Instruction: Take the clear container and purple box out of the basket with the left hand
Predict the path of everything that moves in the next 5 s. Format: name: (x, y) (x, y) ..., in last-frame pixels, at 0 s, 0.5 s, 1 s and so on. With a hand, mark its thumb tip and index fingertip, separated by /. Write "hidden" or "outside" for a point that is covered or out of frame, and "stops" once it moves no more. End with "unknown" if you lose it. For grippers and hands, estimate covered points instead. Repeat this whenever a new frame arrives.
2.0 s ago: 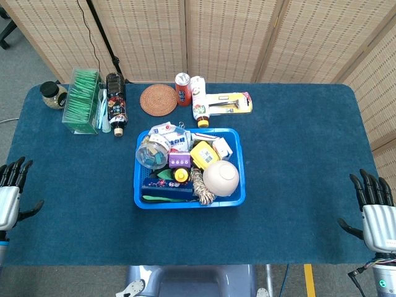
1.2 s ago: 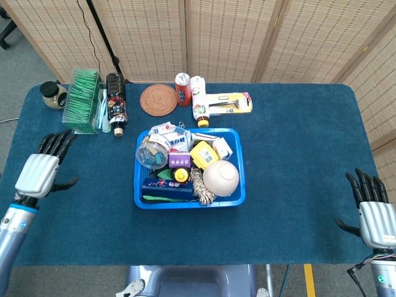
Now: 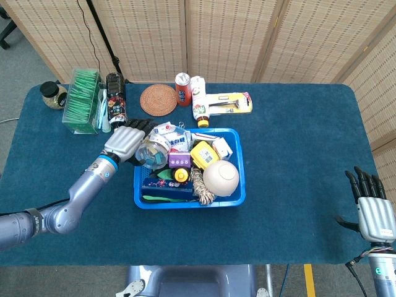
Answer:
clear round container of clips: (153, 152) (153, 152) (153, 152) (152, 154) (148, 143) (119, 157) (101, 175) (101, 165) stops
left robot hand: (144, 161)/(155, 124) (147, 164)/(161, 126) (147, 161)/(158, 126) (146, 163)/(158, 125) (142, 154)/(151, 120) (112, 166)/(121, 134) (93, 182)/(102, 154) (88, 180)/(98, 146) (92, 167)/(98, 132) (111, 173)/(125, 131) (146, 171)/(163, 137)
right robot hand: (336, 217)/(346, 171) (336, 217)/(346, 171) (335, 218)/(345, 172) (334, 217)/(345, 172) (335, 218)/(344, 172) (331, 221)/(338, 175) (328, 223)/(334, 176) (326, 223)/(332, 177) (327, 223)/(333, 177) (327, 222)/(334, 176) (331, 221)/(339, 174)

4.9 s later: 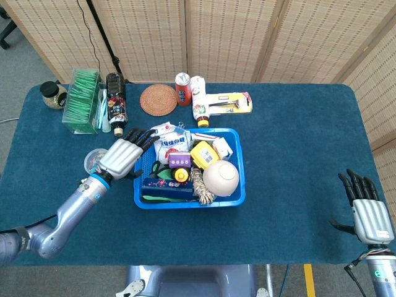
purple box: (179, 160) (179, 160) (179, 160) (179, 160) (180, 160) (181, 155) (176, 150) (153, 145) (111, 146) (96, 156) (97, 158)
left robot hand: (142, 171)/(159, 137) (162, 171)/(178, 138) (166, 174)/(184, 140) (173, 173)/(192, 139) (174, 172)/(193, 136) (175, 166)/(187, 143) (171, 161)/(181, 138) (147, 157)/(157, 133) (106, 160)/(113, 134) (94, 165)/(97, 144) (92, 168)/(95, 135)

